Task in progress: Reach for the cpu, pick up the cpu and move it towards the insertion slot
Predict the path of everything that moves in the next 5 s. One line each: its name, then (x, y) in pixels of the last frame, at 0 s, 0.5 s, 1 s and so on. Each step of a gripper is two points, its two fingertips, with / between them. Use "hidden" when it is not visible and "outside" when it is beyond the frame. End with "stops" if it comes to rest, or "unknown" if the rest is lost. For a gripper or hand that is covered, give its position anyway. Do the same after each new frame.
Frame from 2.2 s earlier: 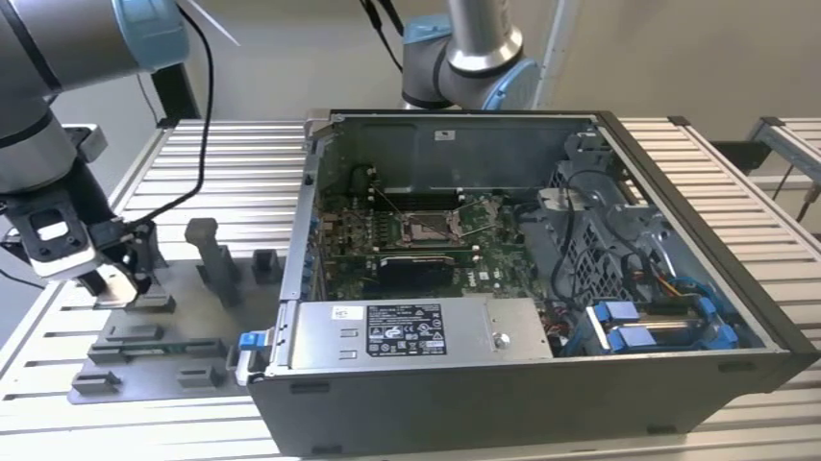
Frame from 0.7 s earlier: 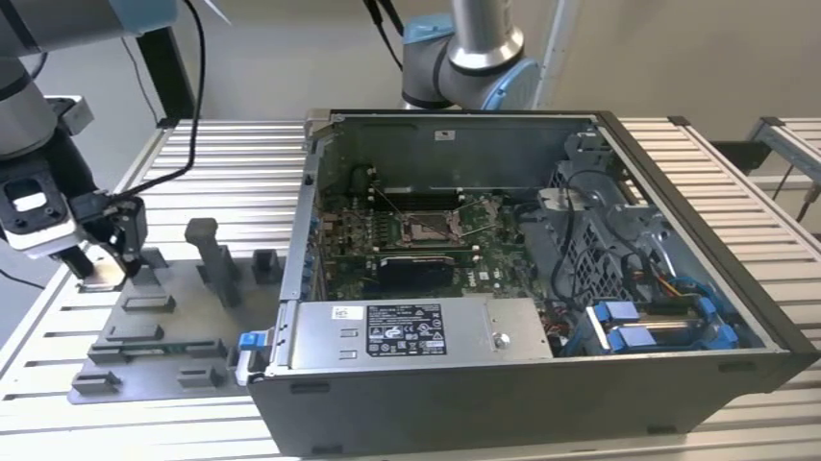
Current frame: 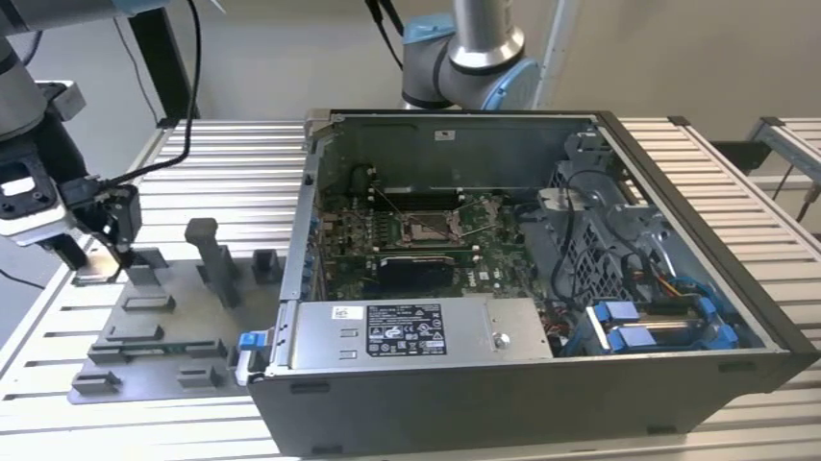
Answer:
square silver CPU chip: (97, 264) (93, 259) (88, 253) (83, 246) (76, 239) (71, 233) (65, 225) (59, 217) (53, 209) (47, 200) (41, 192)
gripper: (102, 262)/(102, 262) (98, 256)/(98, 256) (94, 249)/(94, 249) (89, 242)/(89, 242) (84, 235)/(84, 235) (79, 228)/(79, 228) (74, 220)/(74, 220) (69, 212)/(69, 212) (62, 203)/(62, 203) (57, 195)/(57, 195) (50, 186)/(50, 186)

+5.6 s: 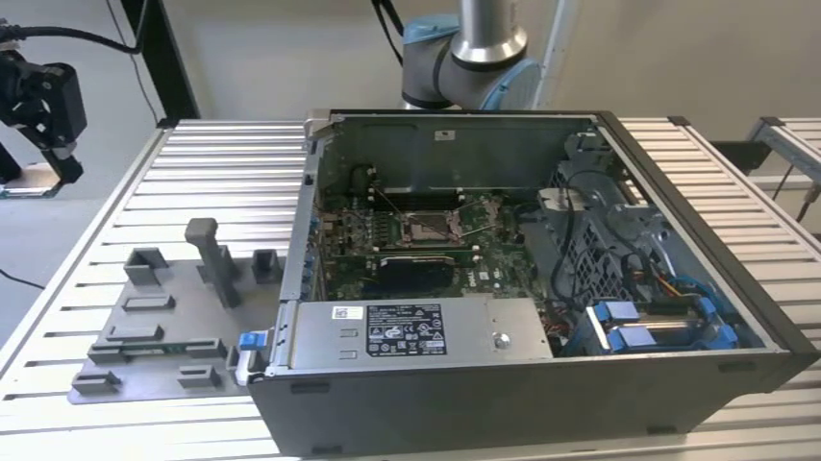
square silver CPU chip: (33, 182) (28, 174) (28, 174) (31, 174) (36, 174) (50, 174) (65, 173) (79, 173) (98, 173) (117, 173) (135, 172)
gripper: (43, 174)/(43, 174) (40, 170)/(40, 170) (40, 170)/(40, 170) (41, 170)/(41, 170) (47, 170)/(47, 170) (62, 170)/(62, 170) (76, 170)/(76, 170) (91, 170)/(91, 170) (107, 170)/(107, 170) (126, 170)/(126, 170) (143, 170)/(143, 170)

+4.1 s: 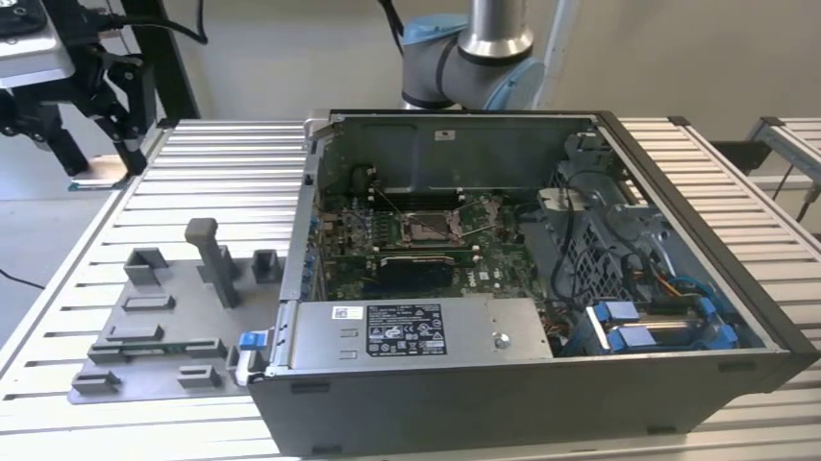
square silver CPU chip: (103, 173) (120, 172) (139, 171) (160, 170) (174, 170) (187, 170) (202, 169) (218, 169) (234, 168) (251, 168) (268, 167)
gripper: (111, 170)/(111, 170) (129, 170)/(129, 170) (146, 170)/(146, 170) (164, 170)/(164, 170) (180, 170)/(180, 170) (196, 170)/(196, 170) (212, 169)/(212, 169) (228, 169)/(228, 169) (243, 169)/(243, 169) (258, 169)/(258, 169) (272, 169)/(272, 169)

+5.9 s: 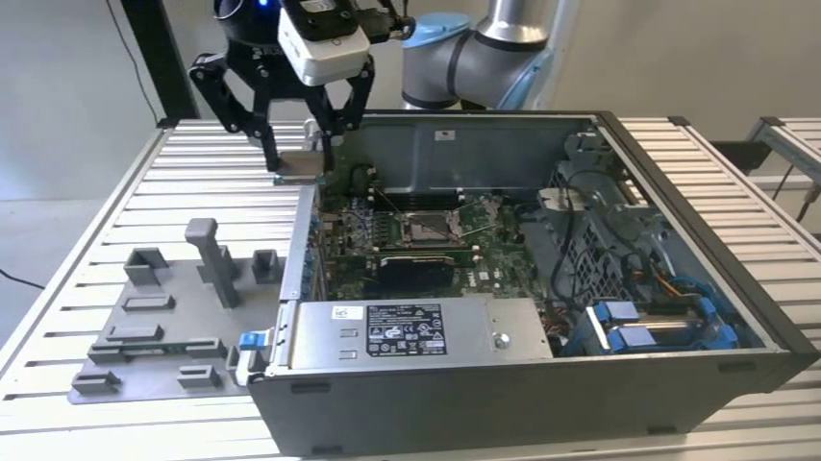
square silver CPU chip: (299, 166) (322, 166) (340, 165) (367, 165) (389, 165) (410, 165) (427, 164) (444, 164) (460, 163) stops
gripper: (306, 169)/(306, 169) (327, 169)/(327, 169) (347, 168)/(347, 168) (370, 168)/(370, 168) (391, 168)/(391, 168) (413, 168)/(413, 168) (431, 168)/(431, 168) (445, 168)/(445, 168) (459, 168)/(459, 168) (467, 168)/(467, 168) (468, 168)/(468, 168)

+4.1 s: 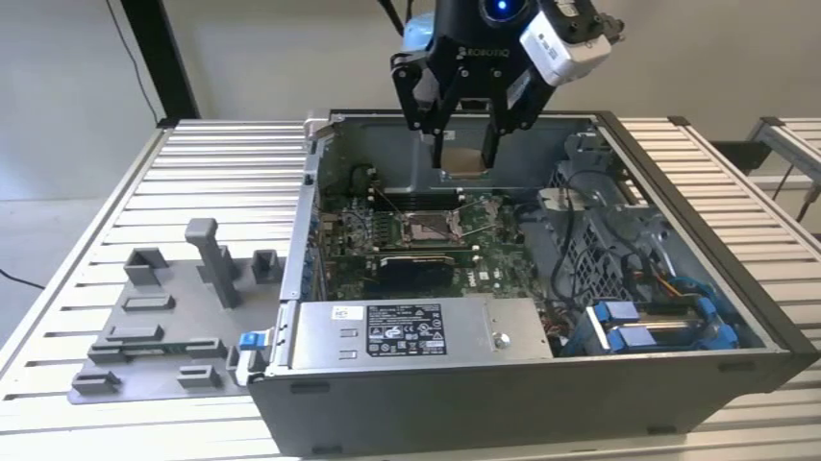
square silver CPU chip: (463, 163) (464, 162) (465, 160) (465, 159) (465, 156) (463, 151) (460, 145) (456, 140) (450, 136) (447, 133) (444, 128)
gripper: (462, 168)/(462, 168) (467, 168)/(467, 168) (468, 168)/(468, 168) (467, 166)/(467, 166) (466, 162)/(466, 162) (464, 156)/(464, 156) (461, 149)/(461, 149) (457, 145)/(457, 145) (451, 141)/(451, 141) (448, 137)/(448, 137) (446, 132)/(446, 132)

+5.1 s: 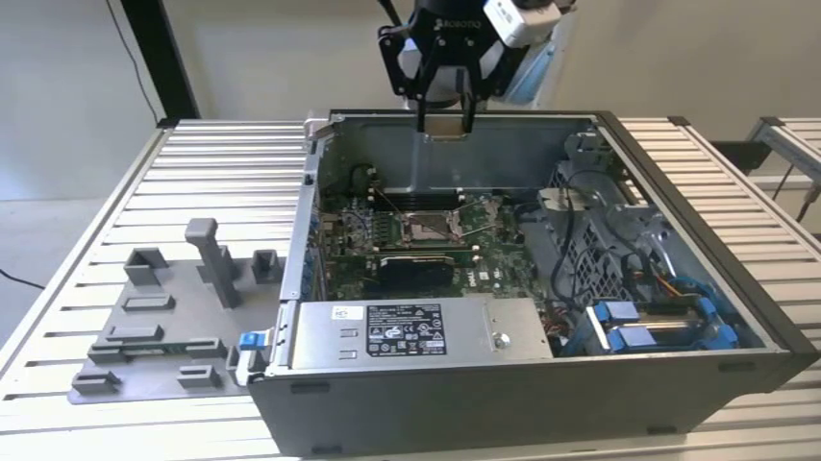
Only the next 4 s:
square silver CPU chip: (444, 127) (443, 123) (442, 119) (440, 115) (439, 110) (441, 106) (444, 102) stops
gripper: (445, 131)/(445, 131) (444, 128)/(444, 128) (443, 123)/(443, 123) (441, 117)/(441, 117) (440, 112)/(440, 112) (441, 108)/(441, 108) (445, 104)/(445, 104) stops

